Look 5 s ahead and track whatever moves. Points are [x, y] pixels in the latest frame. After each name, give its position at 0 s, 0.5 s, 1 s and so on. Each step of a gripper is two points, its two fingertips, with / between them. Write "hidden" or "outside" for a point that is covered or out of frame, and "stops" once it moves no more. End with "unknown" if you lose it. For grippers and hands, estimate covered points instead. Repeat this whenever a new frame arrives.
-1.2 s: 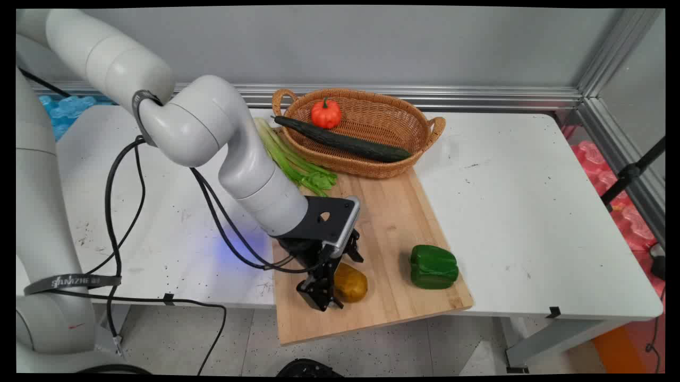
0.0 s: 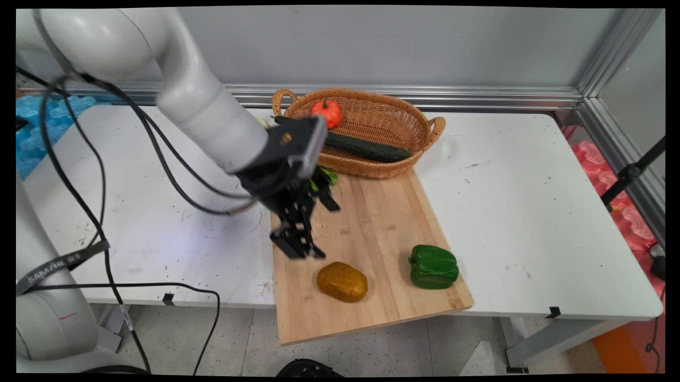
long dark green cucumber: [343, 142] [343, 142] [343, 142] [343, 142] [343, 142] [343, 142] [343, 142] [343, 142] [345, 136] [347, 130] [345, 123]
black robot gripper: [322, 257]/[338, 209] [305, 211]/[313, 168] [288, 165]/[288, 127] [294, 142]/[291, 107] [315, 134]/[313, 102] [336, 127]/[334, 97] [345, 141]/[347, 112] [350, 151]/[357, 127] [352, 144]/[359, 125] [355, 137]/[361, 123] [355, 131]/[361, 117]

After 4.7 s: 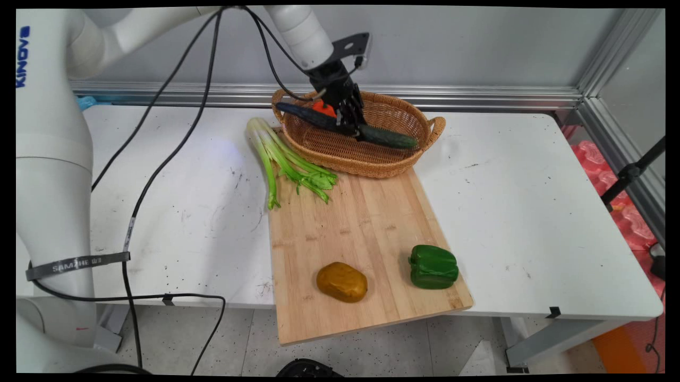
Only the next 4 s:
long dark green cucumber: [347, 128] [344, 121] [341, 114] [332, 134] [332, 160] [342, 185] [349, 206] [350, 221] [350, 227]
black robot gripper: [356, 135]/[361, 122] [355, 129]/[360, 115] [354, 123]/[359, 107] [349, 144]/[354, 127] [350, 170]/[356, 153] [359, 194]/[364, 178] [366, 215]/[370, 200] [370, 231]/[371, 209] [371, 238]/[370, 207]

